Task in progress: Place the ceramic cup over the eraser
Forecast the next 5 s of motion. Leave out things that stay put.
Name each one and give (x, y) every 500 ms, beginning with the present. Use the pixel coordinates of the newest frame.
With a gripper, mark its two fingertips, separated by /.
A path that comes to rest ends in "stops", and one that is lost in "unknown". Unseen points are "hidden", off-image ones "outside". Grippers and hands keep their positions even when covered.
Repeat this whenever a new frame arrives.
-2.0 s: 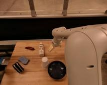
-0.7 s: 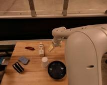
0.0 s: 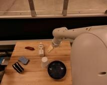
robot's right gripper: (49, 52)/(57, 47) (43, 55)/(51, 48) (38, 61)/(46, 53) (42, 64)/(50, 56) (43, 64)/(51, 57) (43, 65)/(50, 58) (40, 66)/(48, 58) (39, 66)/(47, 58) (40, 66)/(47, 59) (42, 64)/(45, 61) (44, 60)/(45, 60)

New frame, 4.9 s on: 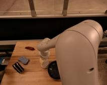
white ceramic cup: (45, 63) (45, 56) (38, 50) (35, 49) (35, 50) (24, 52) (16, 56) (13, 59) (13, 61) (15, 62) (16, 62)
robot's right gripper: (44, 61)/(44, 61) (45, 55)/(45, 54) (37, 49)/(38, 48) (34, 48)/(34, 48) (33, 48)/(33, 48) (21, 51)/(21, 50) (12, 55)/(12, 54) (9, 59)/(9, 58) (9, 61)/(9, 60) (12, 62)/(12, 61) (12, 66)/(14, 58)

